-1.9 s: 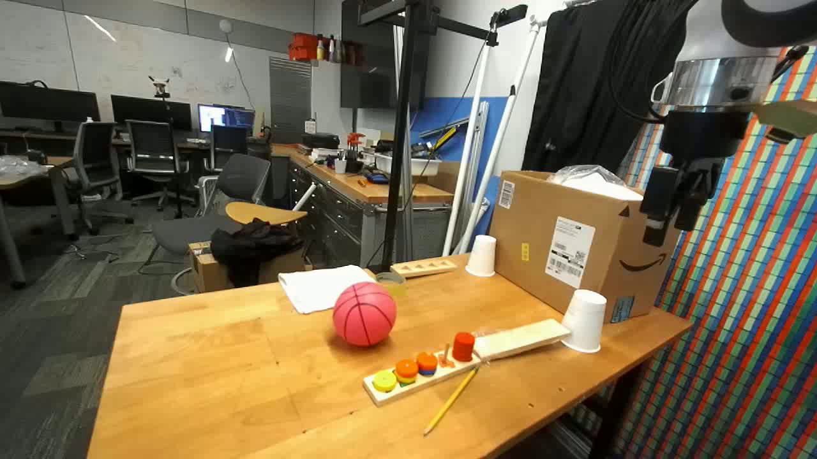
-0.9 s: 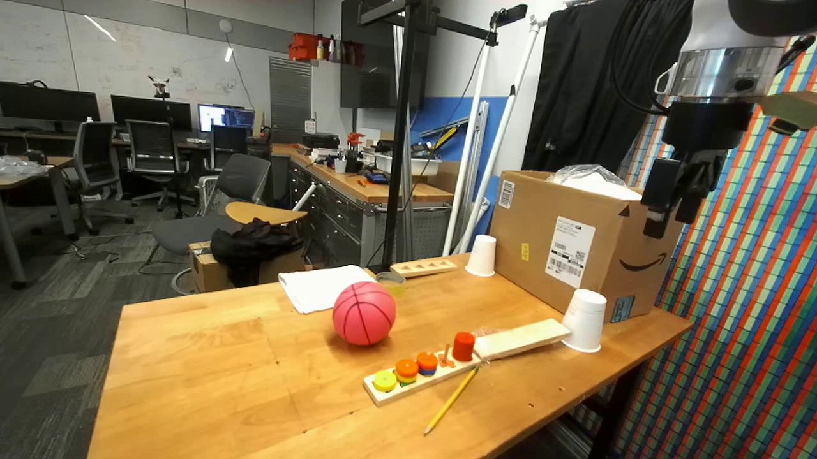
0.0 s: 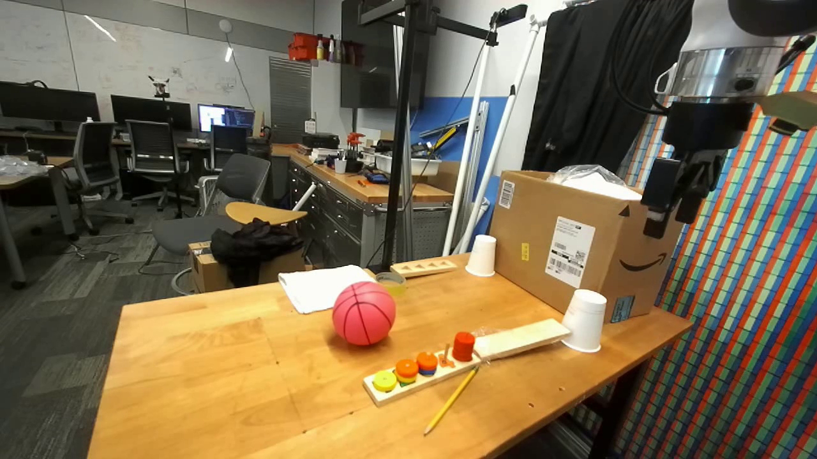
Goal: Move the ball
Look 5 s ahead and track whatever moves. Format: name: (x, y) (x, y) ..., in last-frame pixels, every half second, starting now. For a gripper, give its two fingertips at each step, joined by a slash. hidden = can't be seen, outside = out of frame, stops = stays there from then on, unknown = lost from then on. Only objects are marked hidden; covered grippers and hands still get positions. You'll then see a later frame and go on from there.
gripper: (683, 221)/(655, 235) (683, 221)/(655, 235) (683, 221)/(655, 235) (683, 221)/(655, 235) (683, 221)/(655, 235) (683, 221)/(655, 235) (646, 240)/(626, 260) (571, 265)/(558, 292) (475, 285)/(455, 315) (364, 295)/(330, 332) (318, 277)/(283, 304)

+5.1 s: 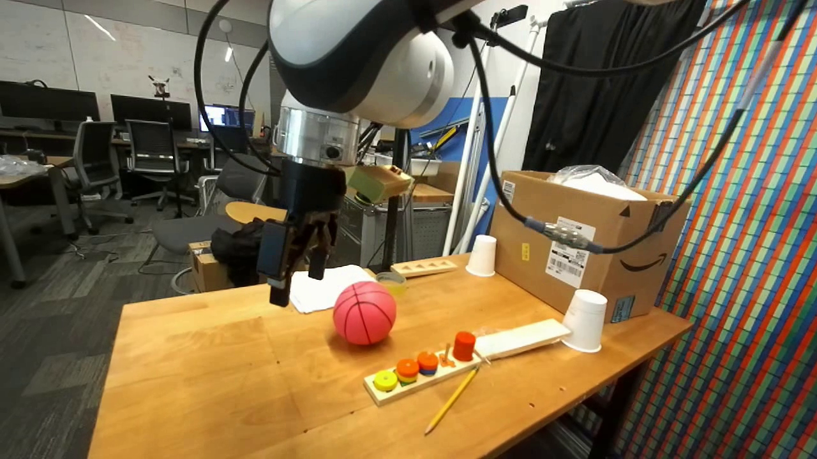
pink mini basketball: (364, 314) (364, 314) (364, 314) (364, 314) (364, 314) (371, 312) (401, 297) (418, 285) (435, 273) (445, 267) (454, 261)
gripper: (315, 277)/(281, 302) (323, 286)/(281, 300) (294, 275)/(244, 274) (311, 282)/(271, 289) (330, 296)/(294, 306) (351, 308)/(317, 317) (419, 262)/(390, 271) (480, 207)/(451, 212) (424, 198)/(393, 202) (380, 228)/(346, 233) (388, 250)/(354, 254)

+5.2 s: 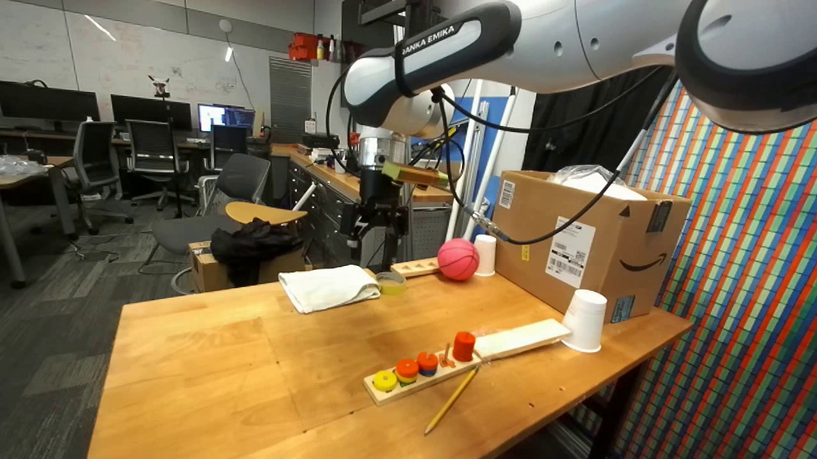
pink mini basketball: (458, 259) (444, 262) (442, 262) (446, 262) stops
gripper: (392, 257)/(359, 261) (401, 268)/(370, 272) (402, 266)/(373, 269) (414, 262)/(386, 265) (427, 266)/(399, 269) (433, 266)/(406, 268) (432, 265)/(405, 267) (431, 265)/(403, 268) (422, 264)/(396, 267) (401, 243)/(381, 245) (389, 226)/(381, 230)

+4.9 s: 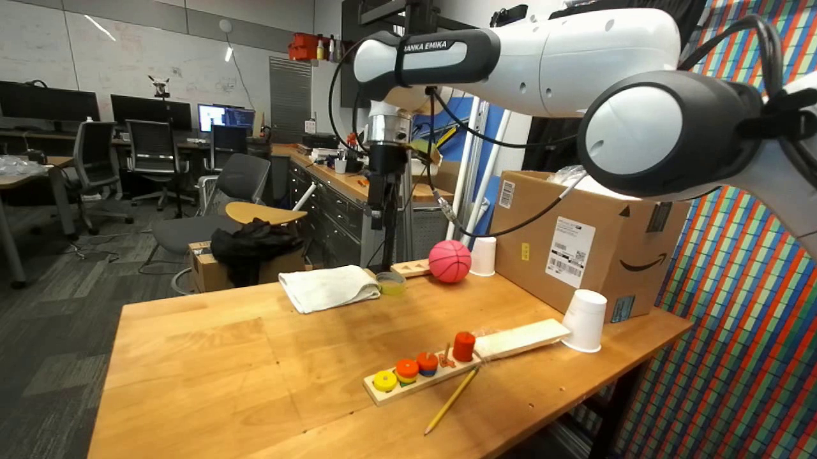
pink mini basketball: (449, 261) (449, 261) (449, 261) (449, 261) (450, 261) (451, 262) (452, 263) (454, 265) (461, 264) (481, 267) (466, 273)
gripper: (389, 227)/(379, 230) (401, 233)/(406, 240) (418, 245)/(428, 253) (429, 256)/(439, 264) (433, 259)/(442, 268) (437, 259)/(445, 268) (444, 259)/(450, 269) (452, 267)/(457, 277) (473, 269)/(475, 278) (528, 278)/(529, 286) (522, 268)/(524, 276)

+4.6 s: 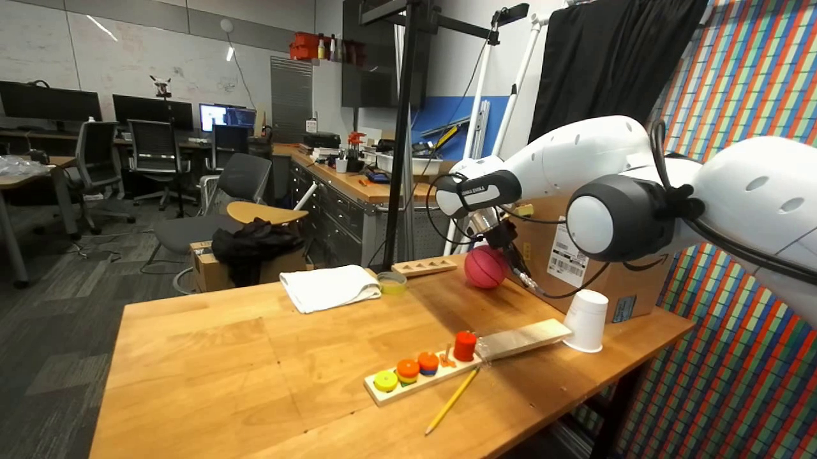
pink mini basketball: (485, 268) (461, 274) (436, 281) (415, 287) (431, 289) (443, 286) (455, 282) (468, 278) (492, 275) (499, 275) (484, 278)
gripper: (529, 278)/(530, 286) (518, 264)/(521, 272) (486, 244)/(492, 254) (441, 241)/(449, 250) (415, 248)/(425, 257) (412, 259)/(423, 267) (416, 288)/(427, 296) (431, 292)/(440, 299) (471, 277)/(477, 284) (481, 251)/(488, 261) (455, 240)/(468, 250)

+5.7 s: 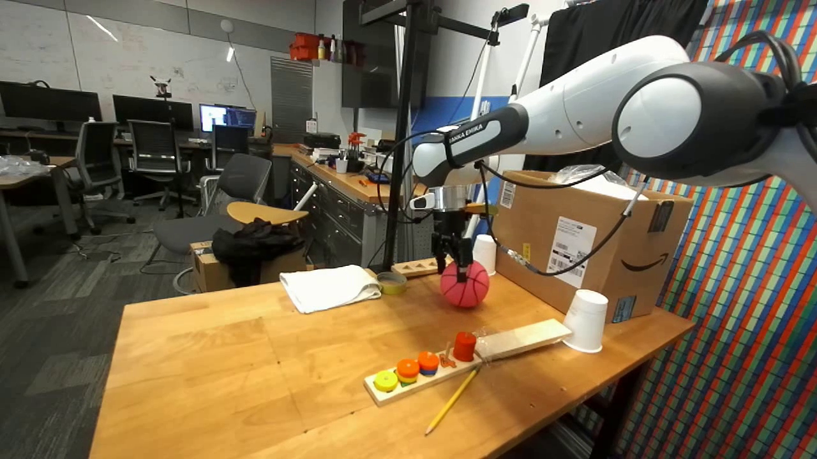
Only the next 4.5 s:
pink mini basketball: (465, 283) (493, 282) (522, 282) (513, 289) (477, 301) (447, 309) (462, 305) (497, 293) stops
gripper: (444, 274)/(462, 282) (458, 278)/(478, 285) (520, 238)/(542, 244) (515, 202)/(538, 211) (488, 231)/(508, 241) (434, 259)/(451, 267) (407, 265)/(425, 272) (412, 280)/(434, 289) (438, 299)/(461, 309) (458, 297)/(480, 307)

